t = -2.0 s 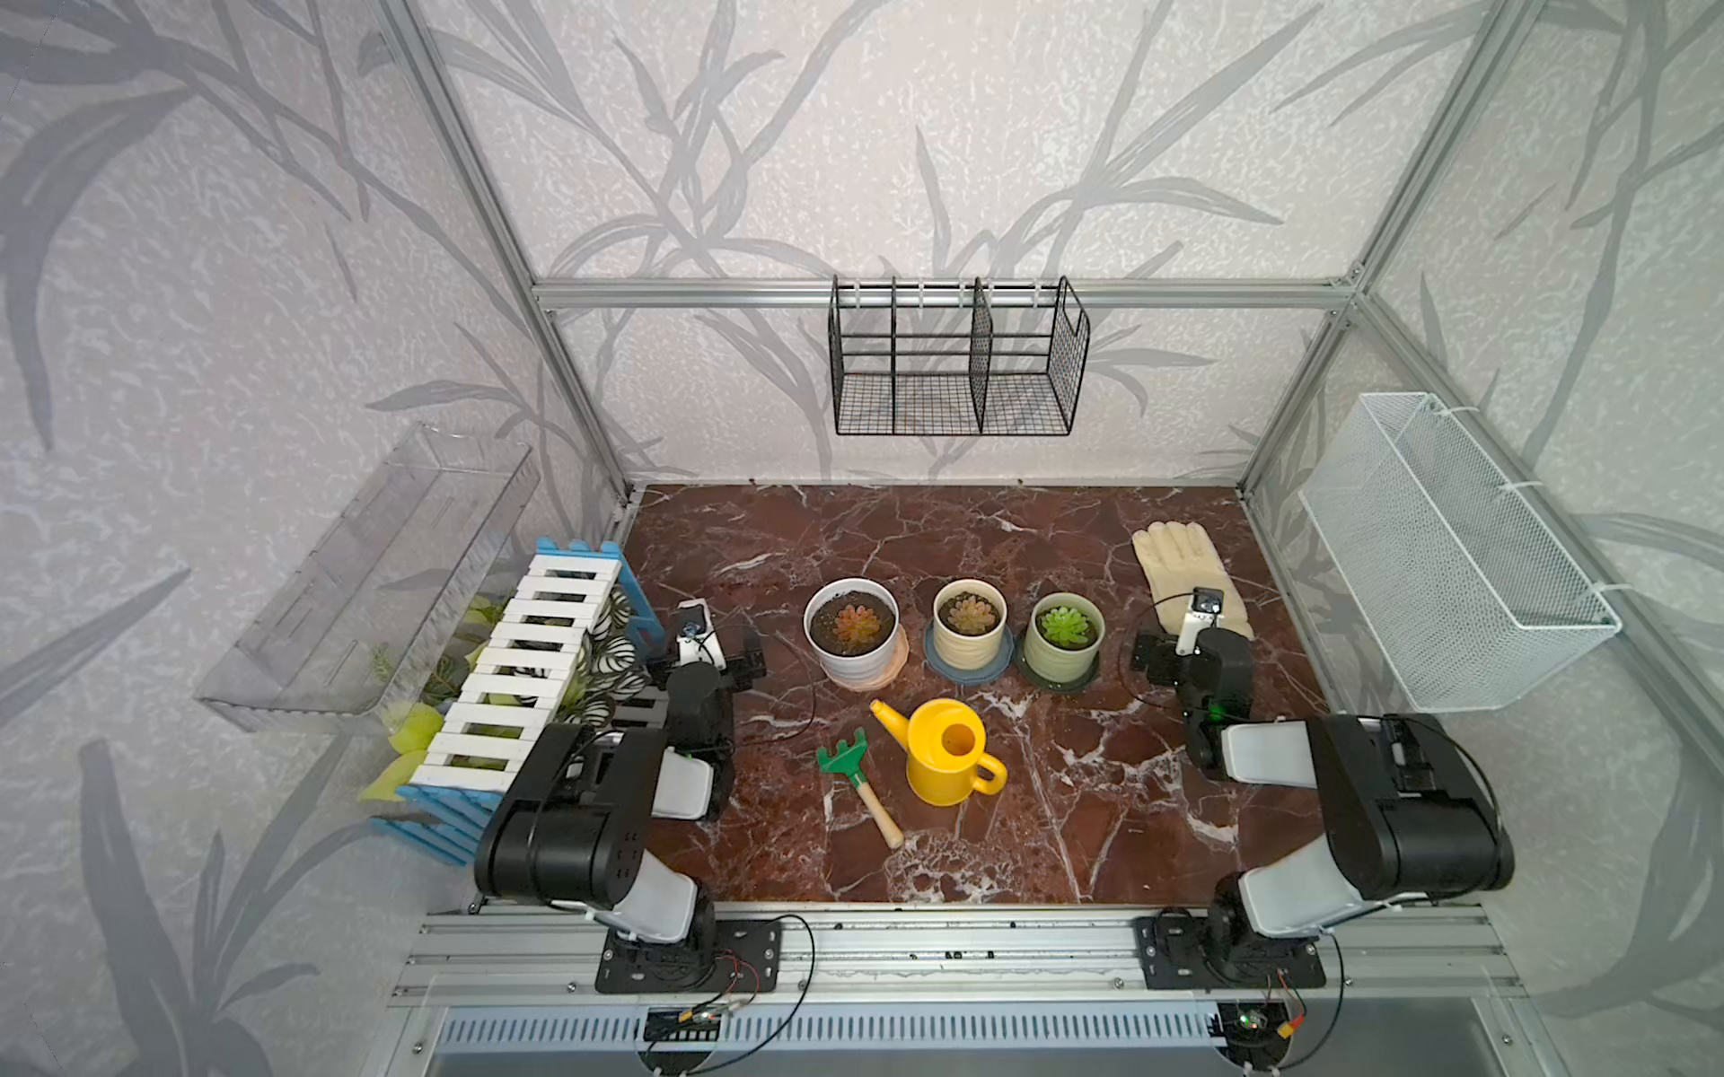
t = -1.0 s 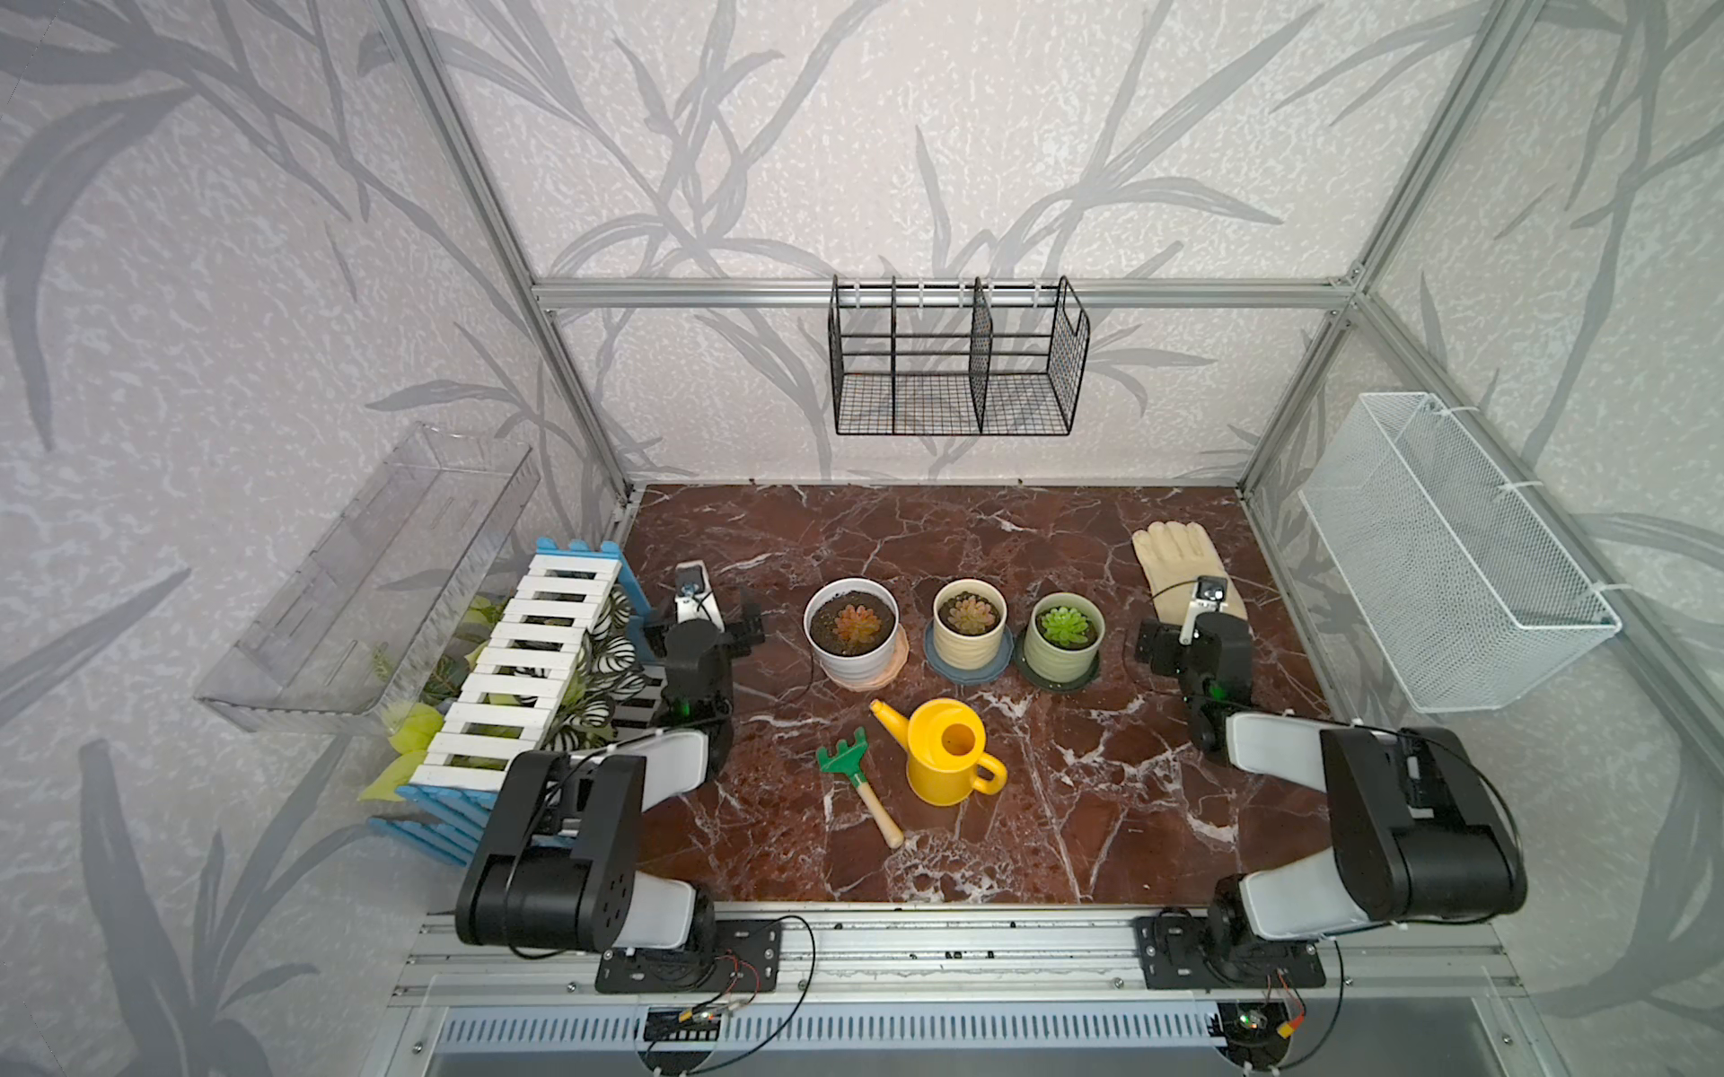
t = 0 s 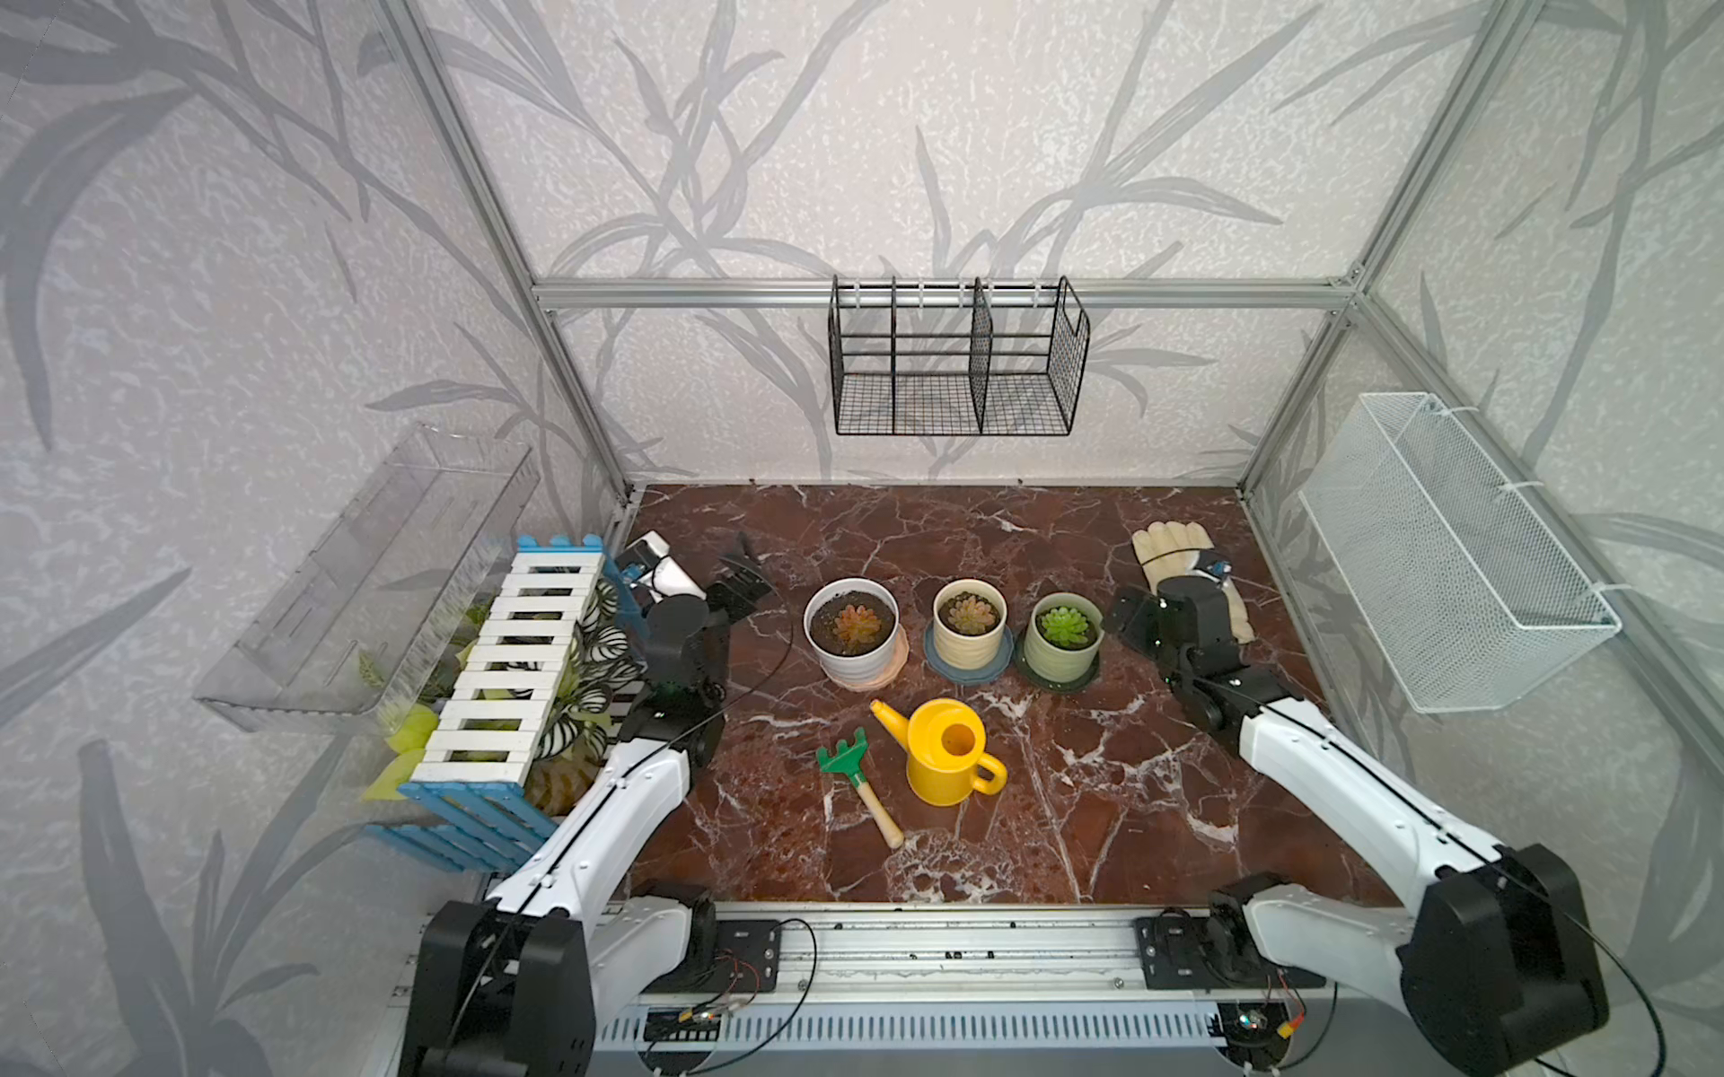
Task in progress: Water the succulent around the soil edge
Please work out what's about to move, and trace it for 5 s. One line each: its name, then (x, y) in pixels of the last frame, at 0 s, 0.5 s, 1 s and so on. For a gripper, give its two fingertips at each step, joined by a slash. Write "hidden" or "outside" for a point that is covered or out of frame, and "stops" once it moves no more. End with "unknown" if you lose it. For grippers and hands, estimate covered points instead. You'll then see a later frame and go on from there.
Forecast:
yellow watering can: (943, 749) (943, 749) (943, 749) (940, 749) (935, 743) (937, 725) (937, 711) (920, 706) (933, 684) (946, 661) (929, 674)
robot's left gripper: (688, 568)/(743, 536) (767, 578)/(824, 567) (769, 592)/(829, 582) (767, 590)/(830, 583) (769, 581)/(832, 574) (756, 583)/(824, 576) (739, 587)/(810, 578) stops
robot's right gripper: (1119, 594)/(1180, 623) (1022, 739)/(1067, 727) (994, 802)/(1023, 777) (965, 784)/(981, 764) (968, 786)/(974, 777) (969, 744)/(977, 736) (965, 715)/(974, 708) (937, 712)/(945, 705) (949, 694)/(958, 688) (965, 667)/(974, 661) (949, 683)/(957, 676)

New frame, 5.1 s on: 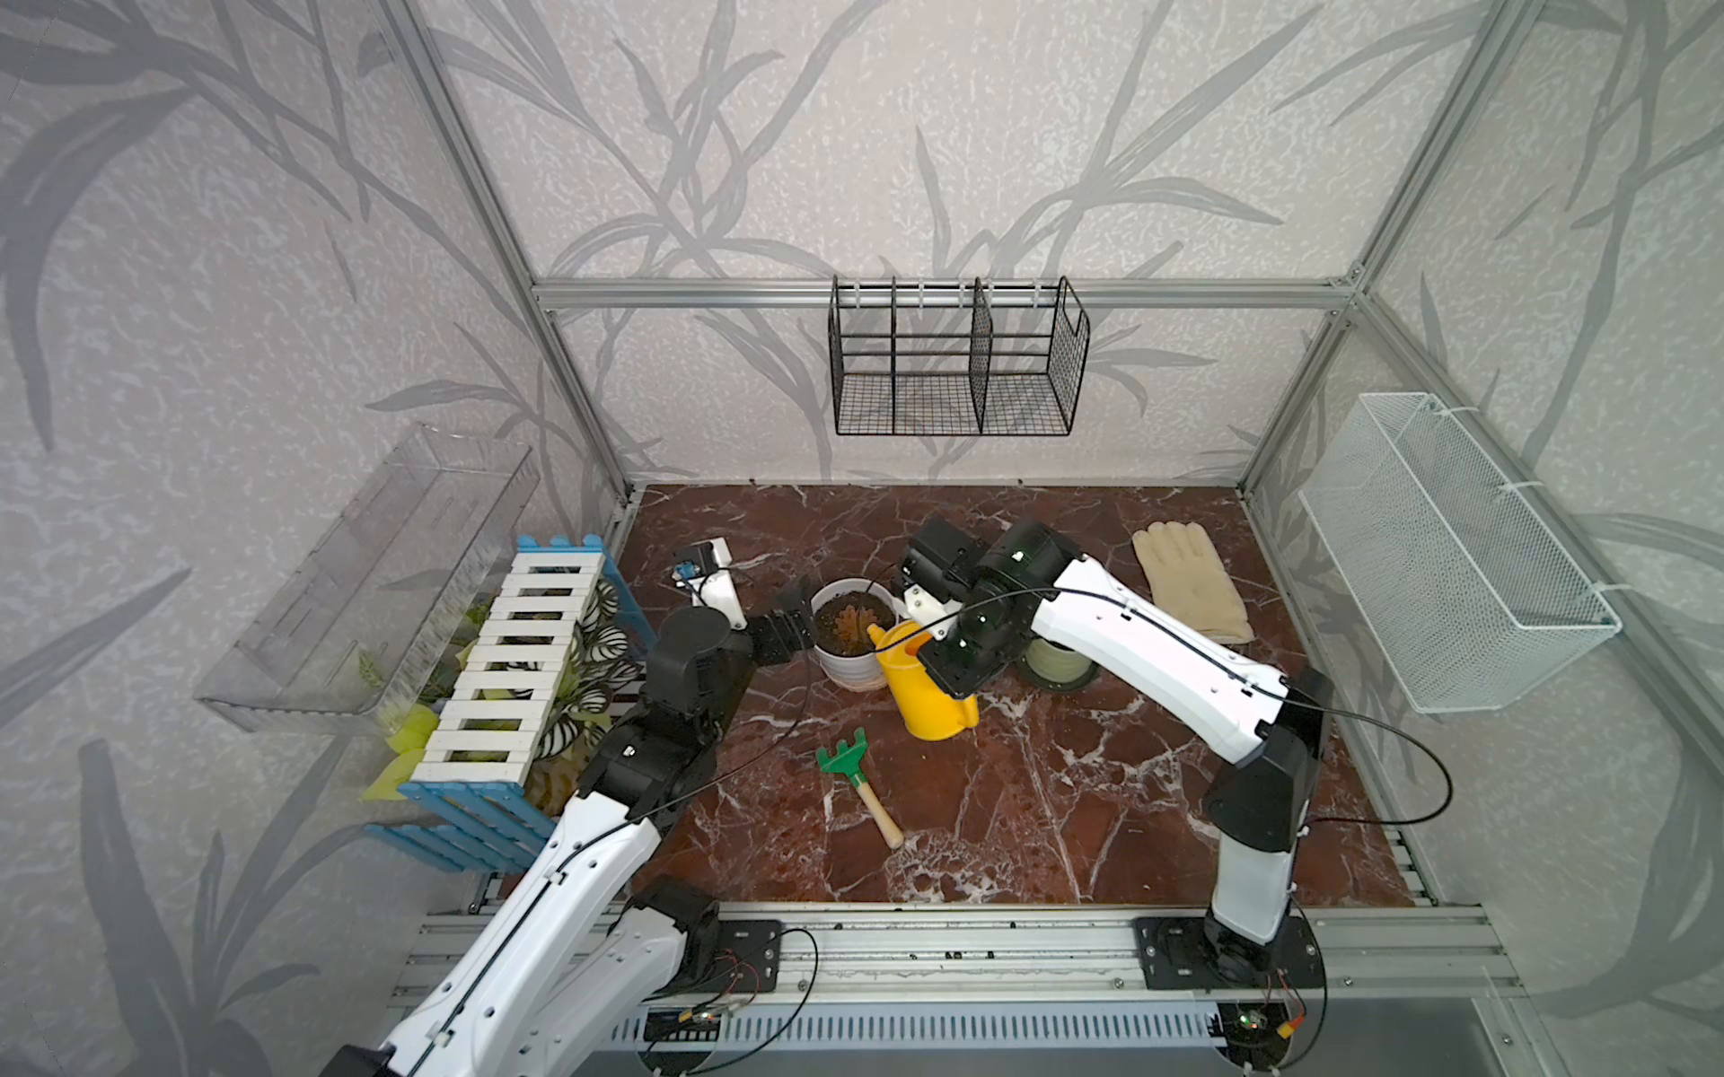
yellow watering can: (924, 679) (929, 676) (934, 674) (931, 678) (917, 691) (934, 677) (927, 694) (900, 719) (925, 708) (969, 699) (989, 701)
robot's left gripper: (734, 590)/(805, 579) (731, 590)/(802, 578) (733, 590)/(803, 578) (733, 590)/(803, 578) (735, 591)/(805, 580) (735, 591)/(805, 580) (734, 591)/(803, 579) (733, 591)/(802, 579) (732, 591)/(801, 579) (756, 585)/(822, 579) (772, 592)/(838, 590)
robot's right gripper: (943, 689)/(952, 682) (923, 716)/(931, 708) (951, 692)/(960, 686) (955, 696)/(964, 690) (937, 706)/(945, 700) (968, 680)/(977, 674) (951, 706)/(960, 700) (923, 730)/(931, 723) (947, 715)/(956, 709) (994, 727)/(1003, 723) (1006, 721)/(1015, 717)

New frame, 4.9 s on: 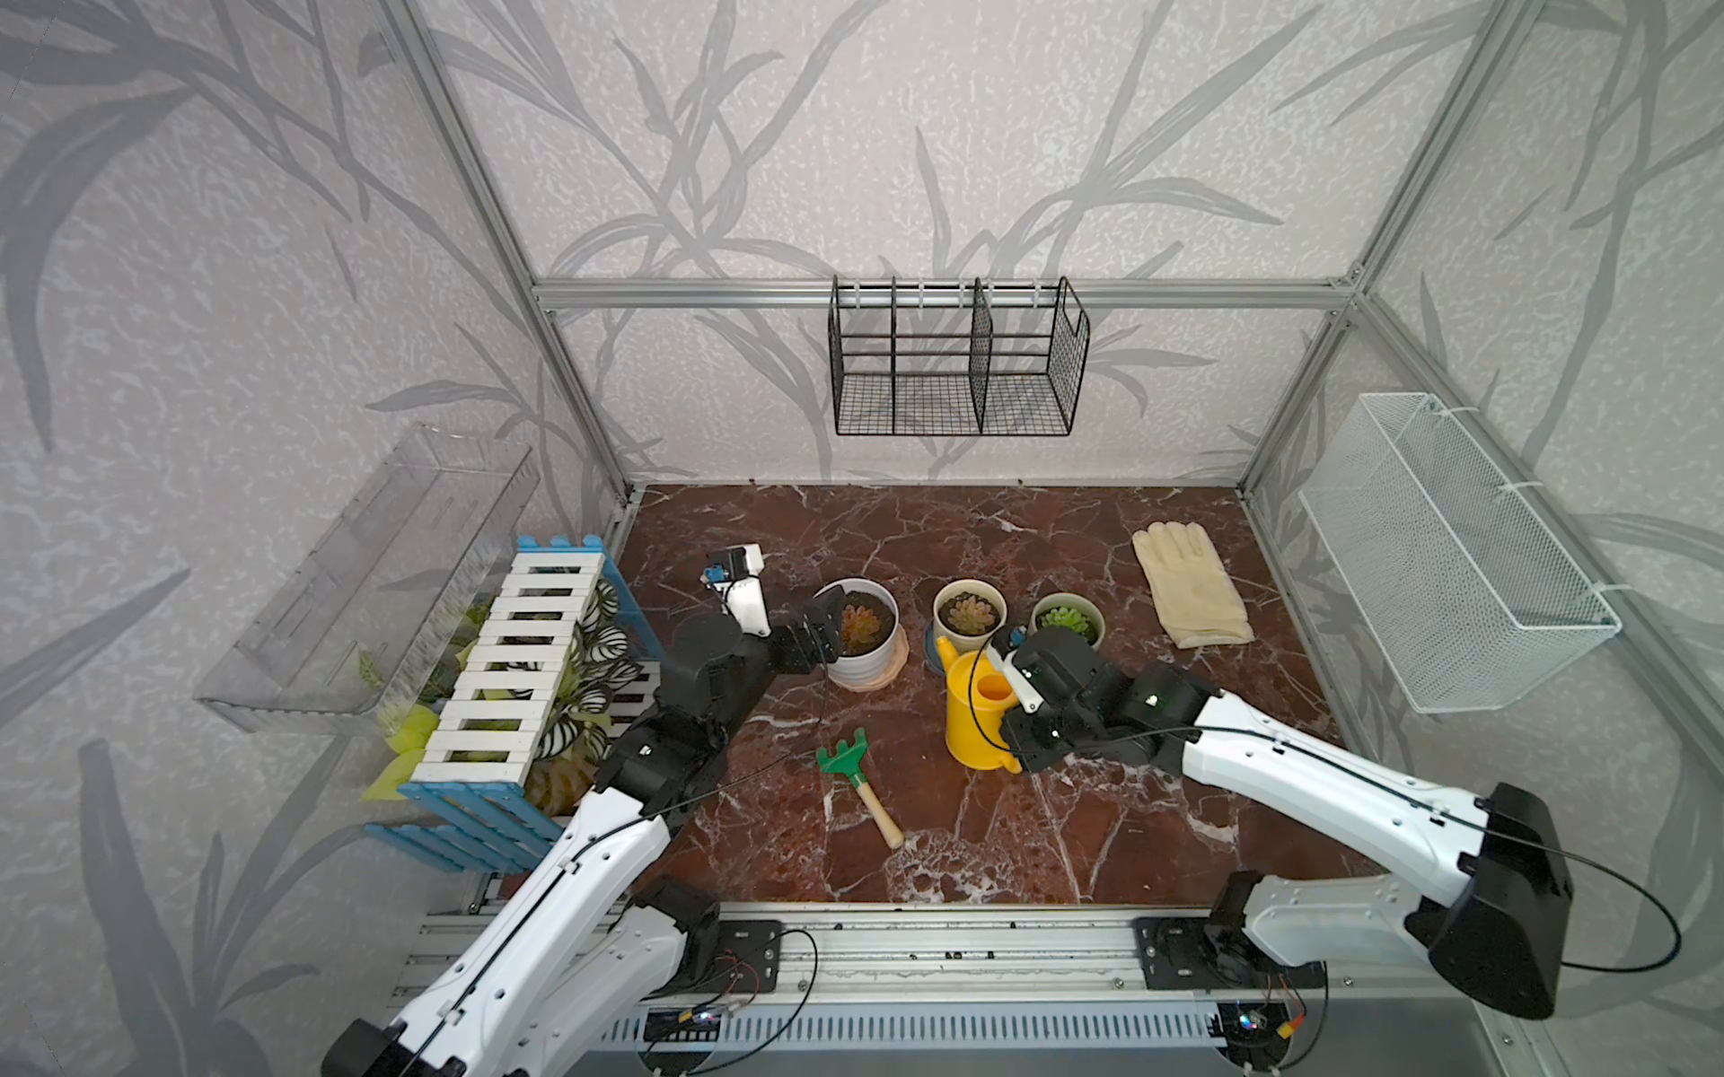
yellow watering can: (983, 708) (1010, 670) (1008, 687) (1030, 687) (1039, 687) (1018, 697) (1010, 693) (1033, 674) (1019, 686) (1008, 692) (1061, 697)
robot's right gripper: (1004, 734)/(1013, 729) (1028, 691)/(1038, 688) (1026, 700)/(1035, 697) (1045, 702)/(1055, 699) (1057, 696)/(1067, 694) (1038, 709)/(1048, 706) (1026, 706)/(1036, 703) (1048, 689)/(1058, 687) (1038, 698)/(1048, 695) (1025, 707)/(1034, 703) (1079, 720)/(1088, 718)

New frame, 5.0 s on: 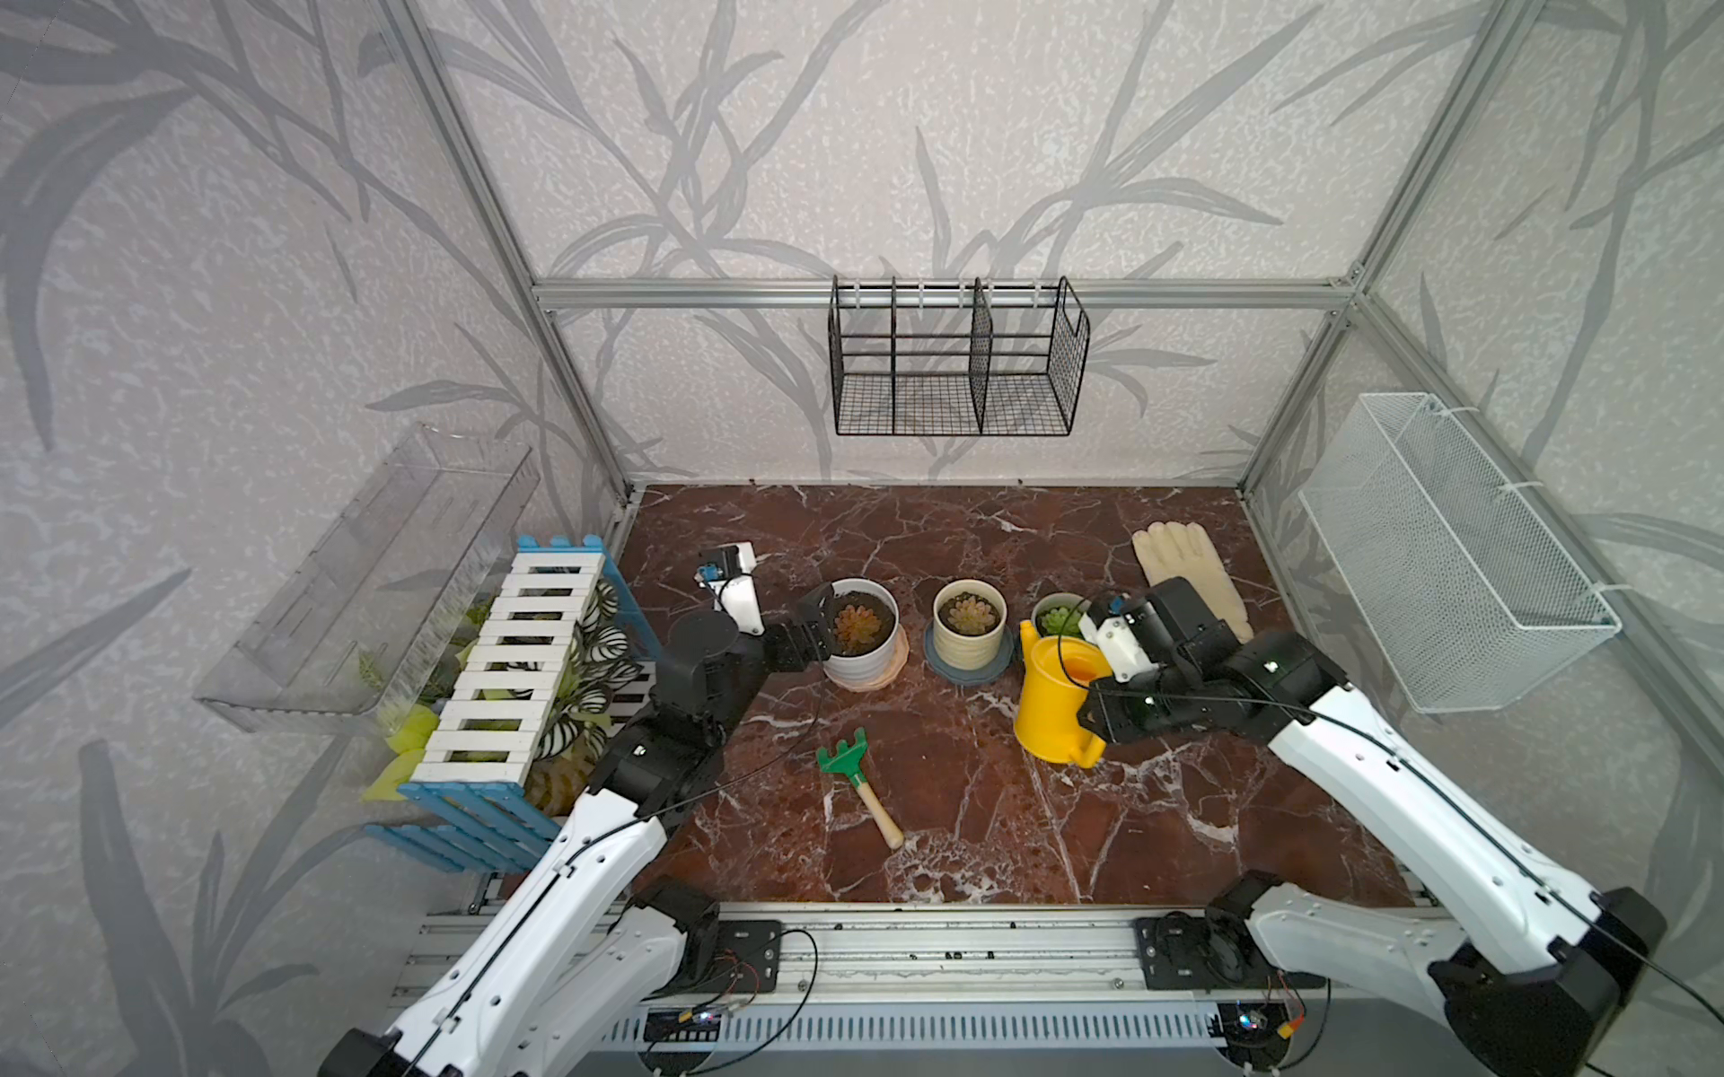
yellow watering can: (1061, 697) (1083, 716) (1096, 724) (1089, 727) (1078, 724) (1093, 722) (1081, 725) (1034, 748) (1013, 744) (992, 737) (986, 735)
robot's left gripper: (761, 591)/(829, 589) (757, 590)/(825, 587) (757, 590)/(825, 587) (755, 590)/(822, 586) (753, 589)/(820, 585) (753, 589)/(819, 585) (755, 587)/(822, 583) (762, 579)/(827, 579) (816, 610)/(877, 614) (855, 666)/(914, 679) (921, 746)/(970, 784)
robot's right gripper: (1078, 720)/(1088, 718) (1103, 731)/(1113, 731) (1116, 737)/(1126, 738) (1113, 739)/(1122, 740) (1099, 734)/(1108, 735) (1118, 734)/(1128, 735) (1101, 737)/(1110, 737) (1055, 778)/(1064, 774) (1011, 791)/(1042, 775) (946, 805)/(973, 777) (1024, 717)/(1062, 698)

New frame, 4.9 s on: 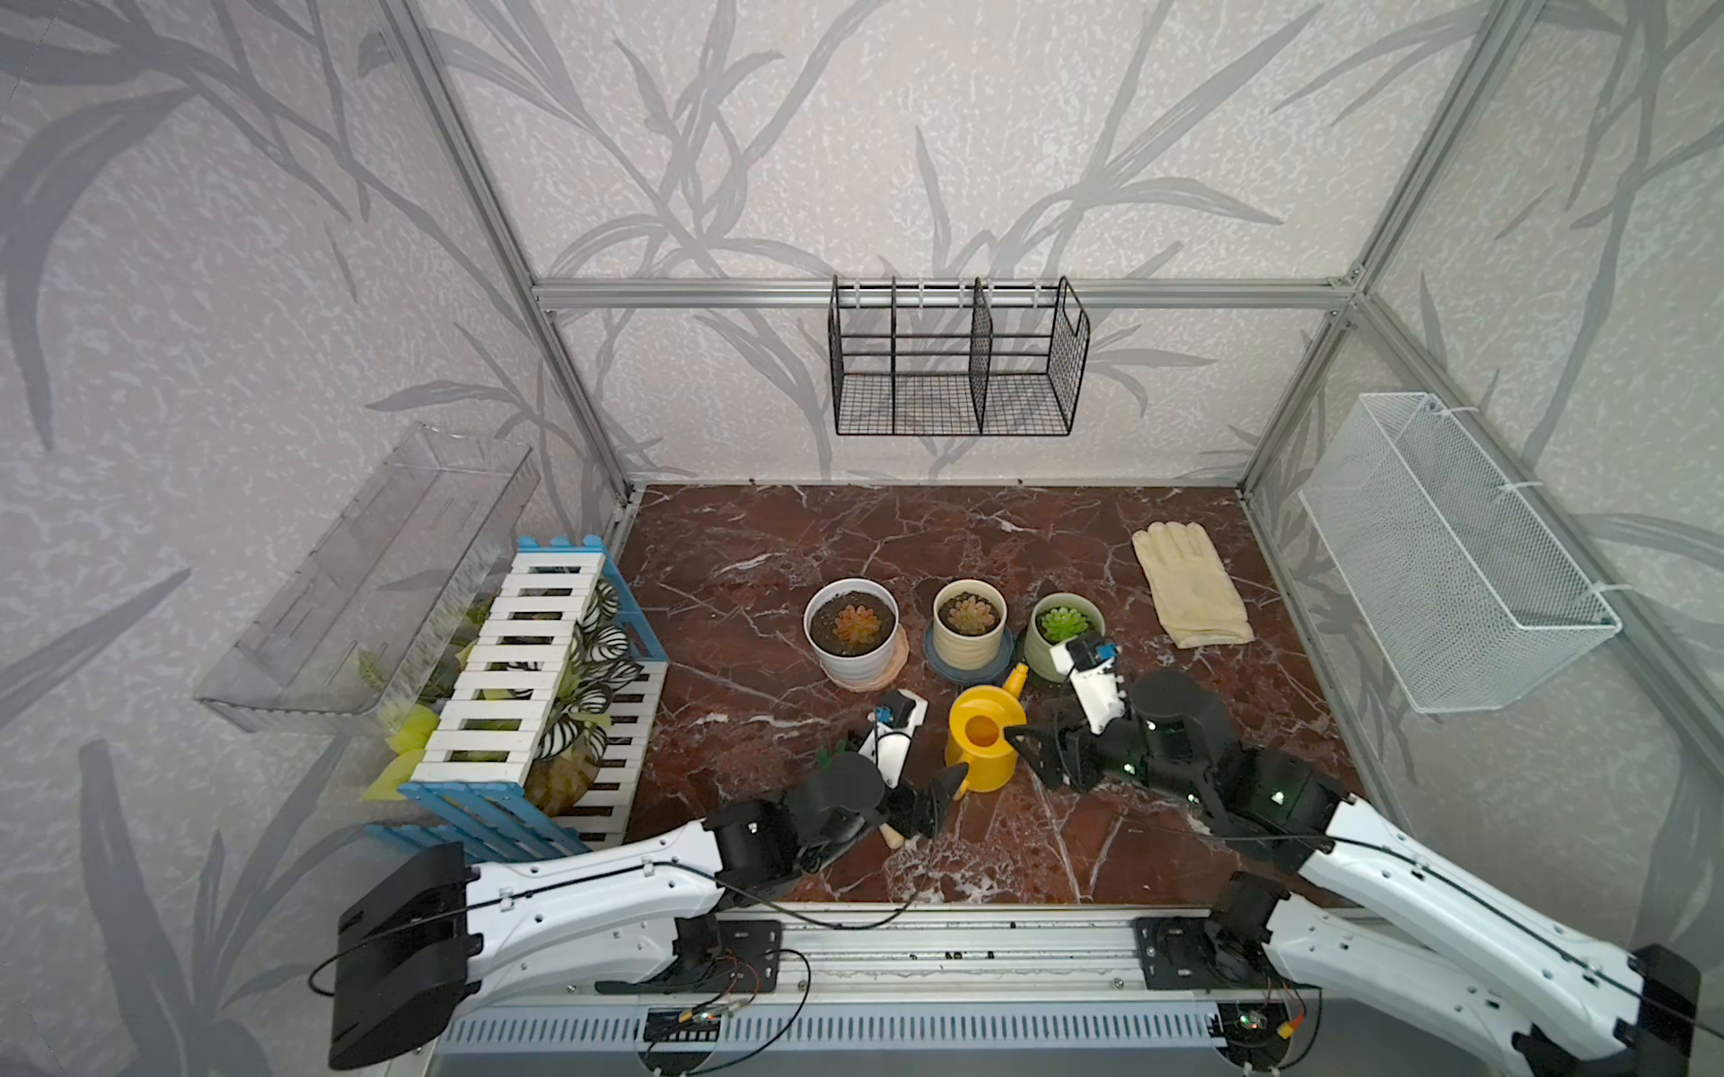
yellow watering can: (986, 735) (986, 735) (986, 735) (991, 735) (995, 689) (1010, 677) (1023, 684) (1040, 693) (1040, 703) (1027, 690) (1009, 680)
robot's left gripper: (912, 731)/(965, 766) (939, 769)/(971, 800) (959, 770)/(979, 789) (967, 776)/(975, 784) (968, 733)/(977, 740) (1004, 684)/(1013, 691) (1006, 692)/(1015, 699) (1032, 704)/(1041, 712) (1033, 707)/(1041, 714) (1012, 697)/(1022, 704) (991, 685)/(1000, 691)
robot's right gripper: (1004, 736)/(1039, 711) (1032, 707)/(1071, 692) (1037, 703)/(1077, 690) (1042, 697)/(1086, 684) (1074, 675)/(1131, 677) (1116, 665)/(1175, 682) (1129, 665)/(1187, 685) stops

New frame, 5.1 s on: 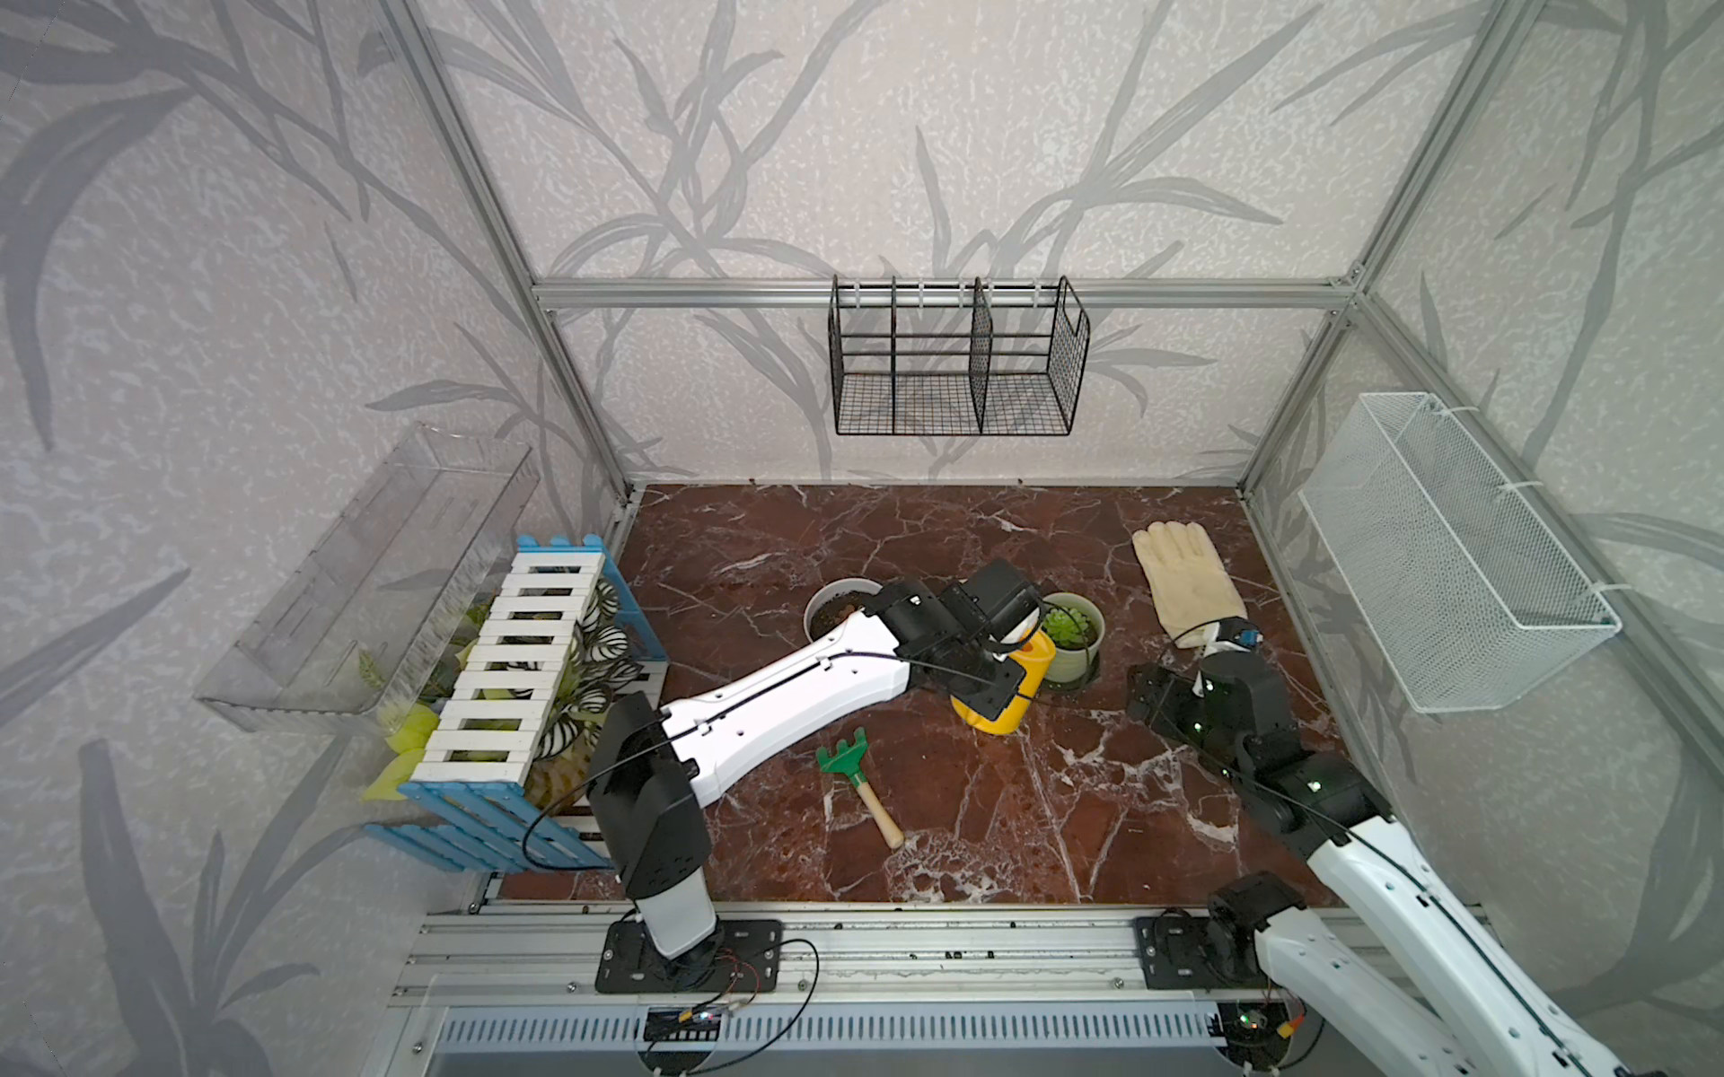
yellow watering can: (1005, 679) (1029, 687) (1035, 690) (963, 674) (921, 665) (933, 674) (947, 679) (951, 677) (935, 666) (942, 671) (956, 673)
robot's left gripper: (992, 685)/(1001, 691) (1014, 695)/(1023, 702) (1014, 705)/(1022, 712) (934, 688)/(943, 694) (907, 677)/(917, 682) (919, 682)/(929, 688) (936, 689)/(946, 694) (939, 687)/(949, 692) (923, 675)/(932, 680) (929, 681)/(939, 687) (944, 685)/(953, 690)

